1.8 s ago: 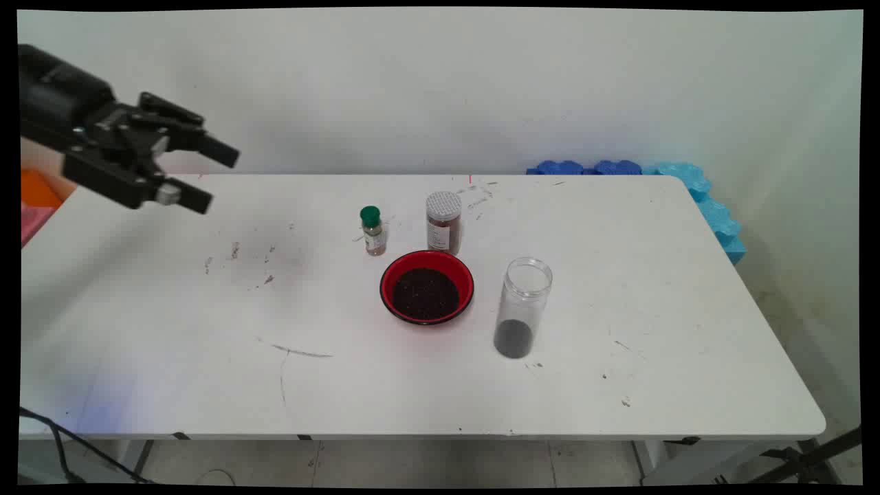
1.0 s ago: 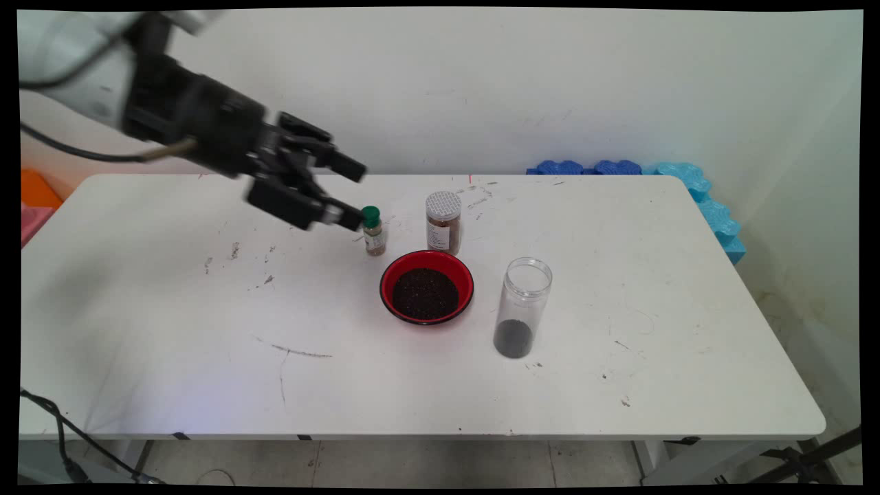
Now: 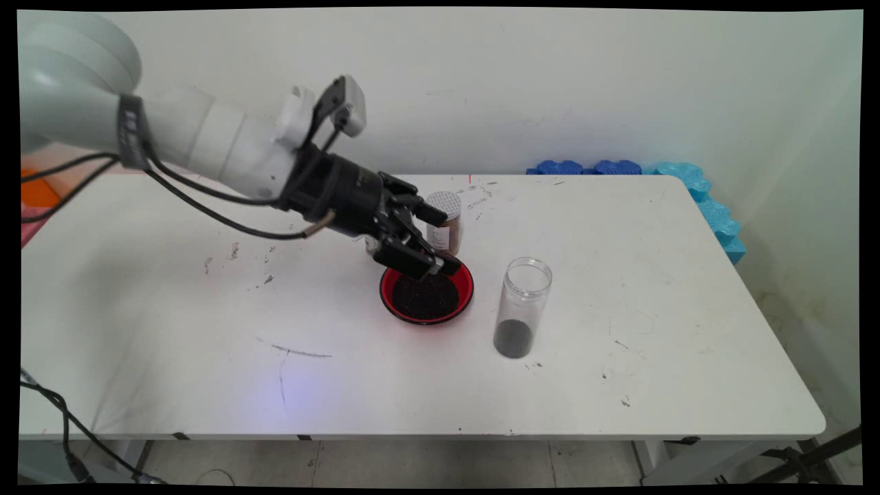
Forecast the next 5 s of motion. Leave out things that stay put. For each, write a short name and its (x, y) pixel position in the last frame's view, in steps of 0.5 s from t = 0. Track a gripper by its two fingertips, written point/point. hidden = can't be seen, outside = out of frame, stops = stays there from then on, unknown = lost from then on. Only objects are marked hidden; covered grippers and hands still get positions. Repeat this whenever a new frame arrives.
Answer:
black two-finger gripper: (459, 268)/(445, 220) (474, 283)/(460, 233) (483, 295)/(470, 243) (498, 297)/(483, 246) (514, 299)/(497, 249) (527, 304)/(509, 253) (535, 309)/(517, 258) (541, 307)/(526, 267) (543, 306)/(529, 271) (541, 301)/(527, 265) (538, 292)/(524, 255)

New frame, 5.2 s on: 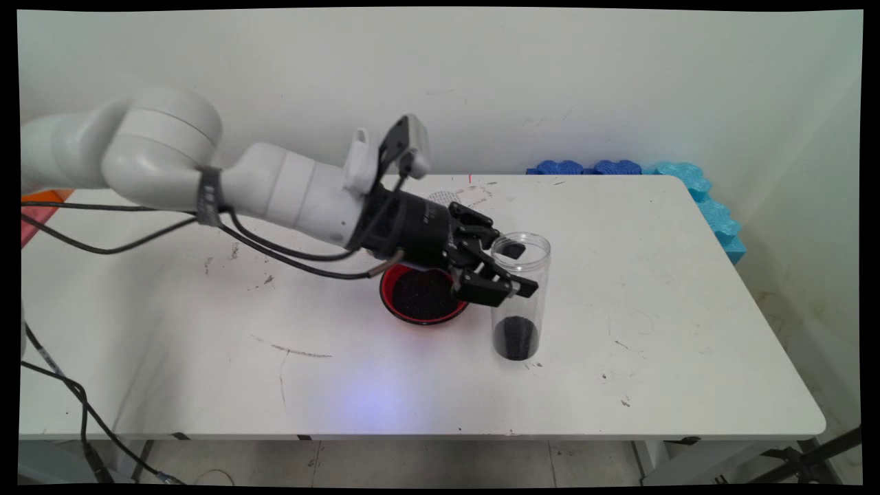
clear plastic jar with dark grains: (520, 296) (500, 286) (470, 285) (449, 309) (443, 332) (445, 343) (454, 347) (465, 343) (470, 329) (473, 315) (480, 301)
black two-finger gripper: (536, 289)/(523, 252) (515, 271)/(503, 236) (485, 261)/(475, 230) (463, 276)/(456, 252) (460, 292)/(452, 275) (461, 295)/(452, 290) (469, 291)/(454, 298) (477, 282)/(454, 301) (475, 266)/(448, 296) (472, 253)/(442, 291) (476, 239)/(444, 286)

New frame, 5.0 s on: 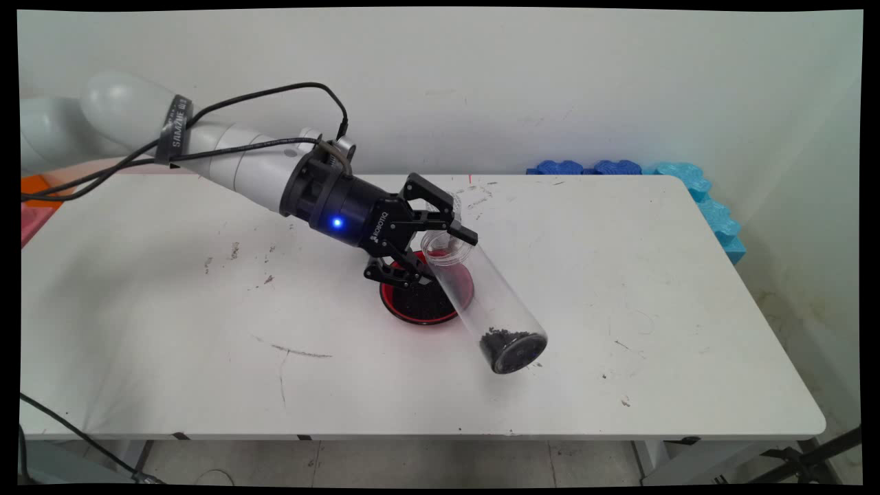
clear plastic jar with dark grains: (480, 301) (487, 287) (485, 275) (489, 272) (492, 272) (491, 272) (489, 272) (488, 272) (484, 268) (480, 260) (475, 253)
black two-finger gripper: (476, 239)/(444, 286) (477, 231)/(445, 282) (474, 223)/(444, 276) (475, 224)/(446, 276) (478, 228)/(450, 278) (477, 231)/(450, 281) (474, 232)/(449, 283) (472, 234)/(448, 285) (468, 232)/(445, 283) (462, 226)/(441, 277) (457, 221)/(438, 272)

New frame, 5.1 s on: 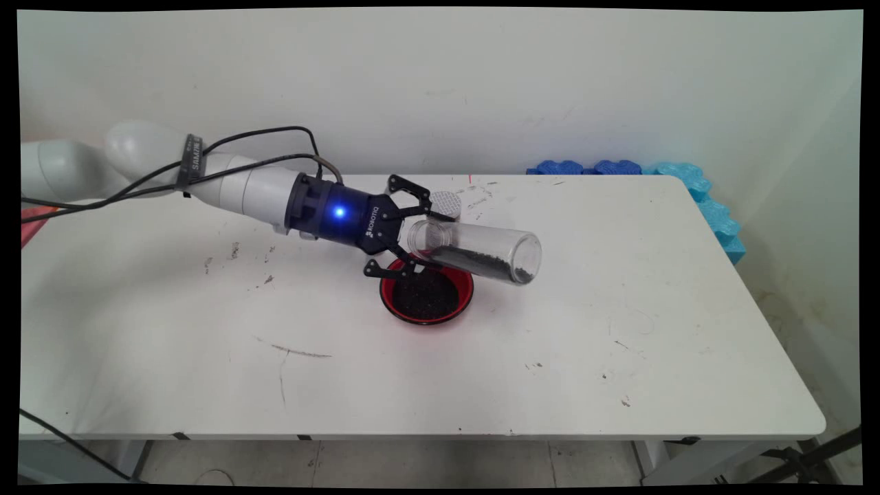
clear plastic jar with dark grains: (474, 252) (476, 246) (477, 241) (479, 236) (480, 233) (480, 229) (479, 224) (478, 217) (476, 210) stops
black two-finger gripper: (457, 220)/(437, 271) (457, 217)/(442, 267) (458, 215)/(447, 264) (458, 213)/(450, 260) (457, 211)/(451, 258) (456, 209)/(451, 256) (454, 205)/(450, 252) (452, 200)/(449, 247) (449, 195)/(447, 243) stops

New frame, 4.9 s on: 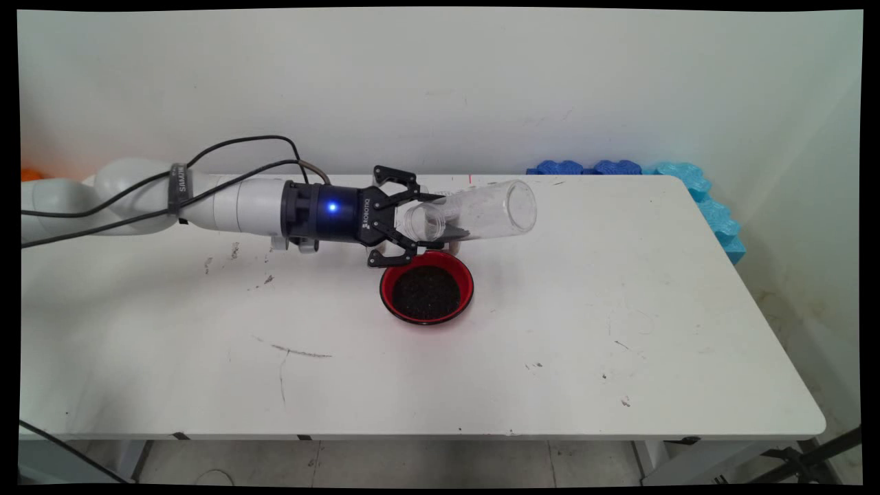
clear plastic jar with dark grains: (470, 213) (469, 209) (465, 210) (463, 215) (461, 219) (459, 236) (460, 253) (464, 269) (470, 277) stops
black two-finger gripper: (444, 197)/(443, 245) (443, 194)/(441, 243) (440, 193)/(439, 243) (439, 195)/(437, 245) (437, 197)/(435, 246) (438, 205)/(432, 255) (441, 214)/(431, 263) (446, 224)/(432, 270) (454, 225)/(437, 269) (463, 223)/(446, 259) (470, 226)/(454, 250)

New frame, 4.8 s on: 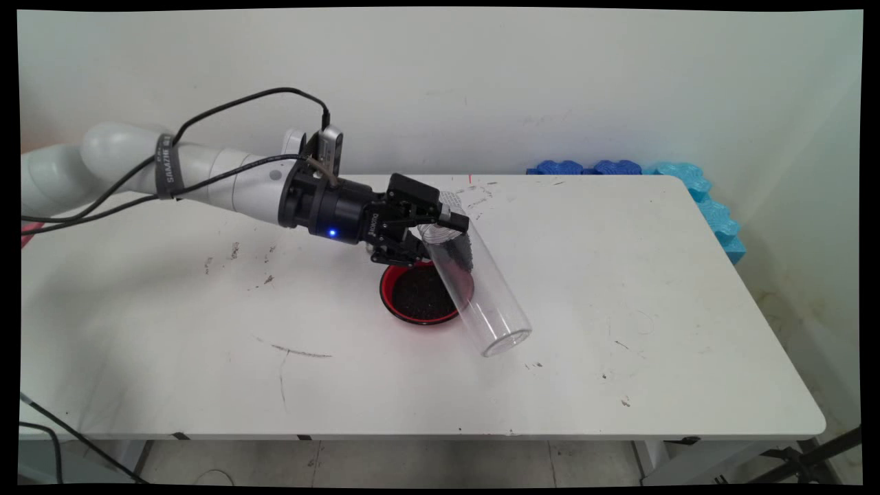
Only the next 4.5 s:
clear plastic jar with dark grains: (474, 282) (473, 279) (472, 276) (476, 265) (482, 256) (485, 260) (494, 270) (499, 284) (497, 299) (493, 311)
black two-finger gripper: (467, 226)/(451, 254) (473, 226)/(458, 242) (478, 227)/(466, 230) (486, 225)/(475, 215) (493, 230)/(484, 206) (498, 248)/(493, 214) (505, 266)/(504, 227) (510, 284)/(510, 244) (509, 300)/(508, 261) (505, 310)/(504, 272)

